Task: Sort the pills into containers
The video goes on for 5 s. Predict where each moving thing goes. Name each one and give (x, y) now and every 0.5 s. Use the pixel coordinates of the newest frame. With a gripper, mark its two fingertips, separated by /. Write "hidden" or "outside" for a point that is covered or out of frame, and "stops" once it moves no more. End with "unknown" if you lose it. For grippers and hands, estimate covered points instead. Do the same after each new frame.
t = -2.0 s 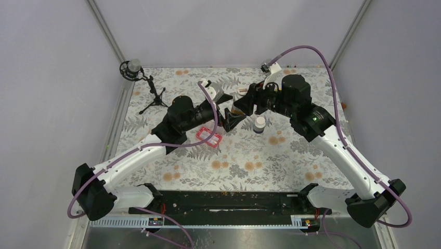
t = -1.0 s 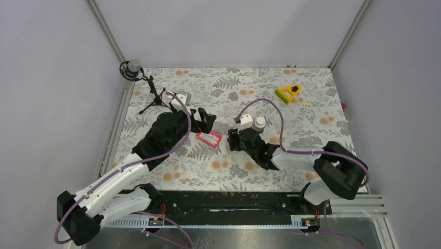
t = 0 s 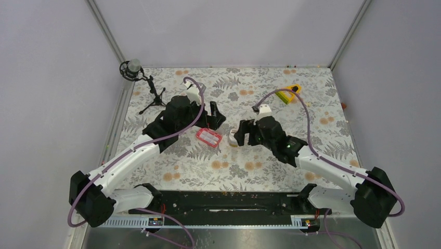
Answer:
robot's left gripper: (208, 113)/(225, 117) (219, 127)/(228, 125) (227, 132)/(232, 129) (228, 135)/(231, 132) (228, 135)/(232, 133) (229, 135)/(232, 133) (232, 132)/(235, 130) (230, 132)/(235, 129) (232, 129)/(235, 126) (232, 129)/(234, 128) (232, 131)/(233, 130)
robot's right gripper: (235, 135)/(251, 132) (238, 130)/(246, 132) (238, 132)/(244, 136) (237, 134)/(241, 136) (237, 134)/(239, 135) (237, 133)/(239, 134) (239, 133)/(241, 135) (239, 125)/(247, 131) (238, 127)/(243, 130) (239, 132)/(243, 135) (238, 132)/(243, 135)

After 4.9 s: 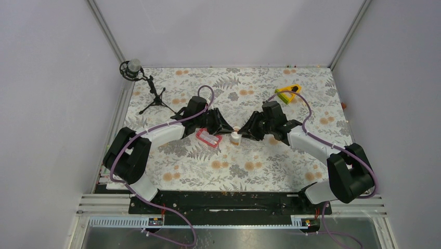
amber pill bottle: (236, 137) (236, 137) (235, 136) (235, 134) (235, 131) (234, 129) stops
robot's right gripper: (239, 132)/(243, 135) (238, 131)/(242, 134) (237, 130)/(241, 133) (237, 129)/(240, 131) (236, 126)/(238, 128) (234, 121)/(239, 125) (238, 120)/(245, 124) (238, 118)/(243, 122) stops

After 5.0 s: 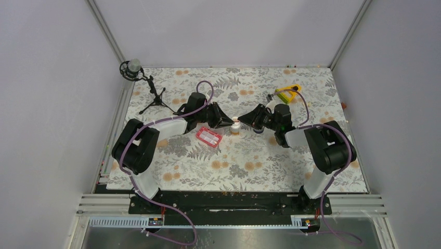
robot's left gripper: (233, 124)/(234, 123) (234, 123)/(234, 122) (233, 123)/(234, 122) (233, 122)/(234, 121) (233, 121)/(235, 120) (235, 120)/(236, 119) (233, 120)/(236, 118) (214, 110)/(224, 106) (197, 111)/(213, 108) (191, 111)/(208, 110) (191, 112)/(208, 111)
robot's right gripper: (238, 119)/(240, 120) (239, 120)/(241, 122) (239, 121)/(241, 122) (239, 120)/(240, 122) (238, 118)/(241, 120) (237, 125)/(238, 125) (236, 127)/(243, 130) (244, 117)/(259, 122) (256, 123)/(273, 126) (255, 121)/(270, 122) (258, 120)/(265, 120)

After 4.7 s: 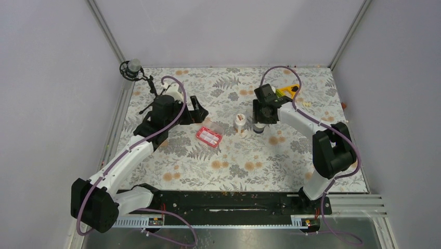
white pill bottle with dark label: (259, 125) (256, 122) (254, 119) (234, 125) (220, 130) (221, 127) (222, 114) (223, 113) (225, 116) (223, 111) (222, 112)
robot's left gripper: (190, 113)/(207, 111) (193, 114)/(209, 114) (204, 113)/(217, 119) (221, 123)/(223, 137) (226, 131)/(225, 142) (227, 127)/(228, 134) (226, 114)/(229, 120) (226, 114)/(230, 119) (231, 124)/(229, 131) (227, 113)/(231, 119) (225, 114)/(229, 119)
robot's right gripper: (256, 122)/(267, 122) (259, 121)/(267, 120) (255, 115)/(263, 114) (230, 123)/(235, 121) (225, 127)/(229, 124) (223, 122)/(233, 117) (220, 100)/(231, 103) (220, 100)/(227, 100) (224, 111)/(227, 107) (221, 100)/(232, 102) (222, 99)/(228, 100)

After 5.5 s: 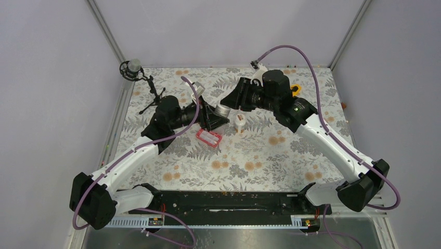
white pill bottle with dark label: (221, 112) (221, 114) (222, 116) (222, 120) (223, 124) (222, 122) (222, 117) (223, 124) (225, 124) (223, 114) (223, 116)
robot's left gripper: (225, 114)/(229, 119) (227, 119)/(229, 125) (227, 124)/(228, 132) (225, 118)/(228, 125) (228, 128)/(228, 136) (227, 121)/(229, 130) (225, 116)/(229, 124) (228, 125)/(229, 133) (230, 124)/(230, 133) (227, 115)/(230, 123) (226, 118)/(230, 125)
robot's right gripper: (222, 102)/(228, 102) (224, 108)/(228, 106) (224, 111)/(233, 105) (223, 107)/(228, 107) (228, 119)/(230, 115) (228, 110)/(238, 106) (224, 106)/(228, 106) (228, 118)/(230, 114) (225, 118)/(232, 108) (225, 102)/(233, 102) (223, 106)/(234, 105)

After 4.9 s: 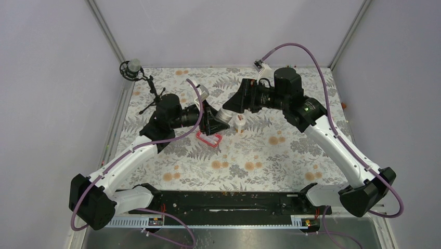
white pill bottle with dark label: (223, 116) (224, 118) (227, 126) (225, 124) (225, 121) (223, 122) (212, 128) hidden hidden hidden hidden
robot's left gripper: (226, 118)/(229, 125) (227, 120)/(230, 128) (231, 128)/(229, 138) (231, 127)/(229, 136) (231, 120)/(231, 129) (228, 123)/(229, 132) (206, 128)/(213, 135) (193, 142)/(199, 148) stops
robot's right gripper: (223, 106)/(234, 105) (228, 110)/(232, 108) (236, 123)/(237, 116) (233, 122)/(238, 108) (229, 110)/(234, 107) (233, 107)/(238, 105) (250, 111)/(258, 111) (255, 113)/(262, 114) (258, 112)/(266, 113) stops

